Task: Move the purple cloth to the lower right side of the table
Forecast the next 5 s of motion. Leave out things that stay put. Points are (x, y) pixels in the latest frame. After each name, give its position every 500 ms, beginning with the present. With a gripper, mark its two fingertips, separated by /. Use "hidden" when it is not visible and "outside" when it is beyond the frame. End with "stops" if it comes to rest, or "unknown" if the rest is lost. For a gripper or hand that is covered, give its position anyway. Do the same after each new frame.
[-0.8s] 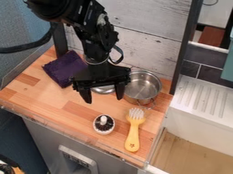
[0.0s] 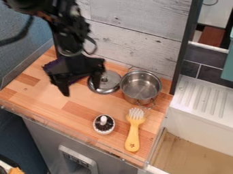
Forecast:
purple cloth: (68, 69) (68, 69) (68, 69) (68, 69) (68, 69) (65, 73) (60, 80) (55, 86) (52, 89) (50, 89) (49, 88)
black robot gripper: (67, 96)/(96, 89) (55, 70)/(82, 63) (55, 57)/(79, 52) (58, 62)/(81, 59) (60, 66)/(81, 64) (56, 74)/(77, 70) (51, 83)/(73, 80) (45, 93)/(69, 89) (45, 100)/(70, 96) (40, 94)/(65, 90) (34, 90)/(58, 84)

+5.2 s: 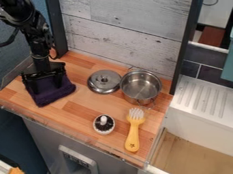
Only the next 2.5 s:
purple cloth: (49, 87) (58, 91) (66, 95) (80, 102) (91, 109) (90, 113)
steel pot lid: (104, 81) (104, 81) (104, 81) (108, 80) (111, 79) (111, 79)
toy mushroom: (104, 124) (104, 124) (104, 124) (104, 125) (105, 127) (107, 132)
black robot gripper: (36, 93)/(59, 87) (45, 98)/(67, 91) (53, 102)/(76, 95) (67, 108)/(90, 102) (76, 115)/(100, 110) (72, 114)/(98, 108)

